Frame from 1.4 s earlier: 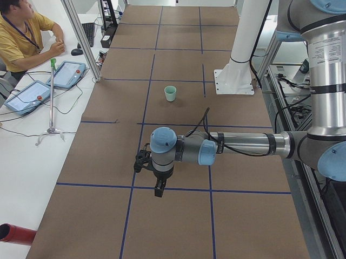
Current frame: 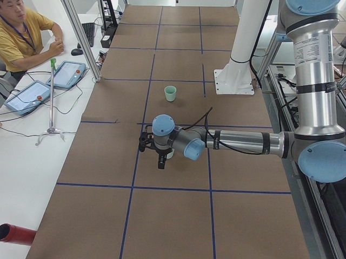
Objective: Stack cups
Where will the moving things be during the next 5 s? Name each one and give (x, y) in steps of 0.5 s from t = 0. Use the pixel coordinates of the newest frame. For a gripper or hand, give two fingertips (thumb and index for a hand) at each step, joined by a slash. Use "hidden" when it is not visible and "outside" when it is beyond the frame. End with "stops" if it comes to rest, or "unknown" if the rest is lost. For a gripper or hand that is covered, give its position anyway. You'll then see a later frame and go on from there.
light green cup: (168, 151) (168, 151) (168, 151) (167, 149) (165, 139) (161, 116) (159, 91) (163, 86) (167, 85) (169, 87) (170, 91)
robot gripper: (161, 169)/(162, 165) (163, 165)/(164, 161) (165, 161)/(166, 157) (167, 155)/(167, 153) (165, 145)/(165, 143) (163, 121)/(162, 119) (163, 94)/(161, 92) (166, 89)/(165, 87) (170, 87)/(169, 85) (172, 88)/(170, 86) (173, 91)/(171, 89)

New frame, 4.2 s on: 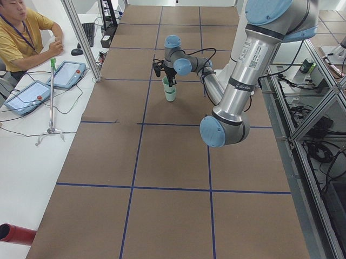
light green cup: (169, 84) (170, 88) (170, 91) hidden hidden (170, 91) stops
robot gripper: (171, 86)/(170, 85) (172, 90)/(171, 87) (171, 96)/(169, 93) (156, 122)/(157, 118) (154, 158)/(155, 154) (154, 194)/(156, 189) (155, 197)/(157, 192) (156, 197)/(158, 192) stops
human hand on the left: (60, 42)/(63, 45) (60, 42)/(63, 45) (59, 42)/(63, 45) (31, 21)/(32, 16) (21, 16)/(21, 8) (15, 15)/(14, 7) (24, 20)/(25, 15) (34, 26)/(37, 24) (43, 31)/(48, 31) (42, 29)/(46, 29) (41, 29)/(45, 28)

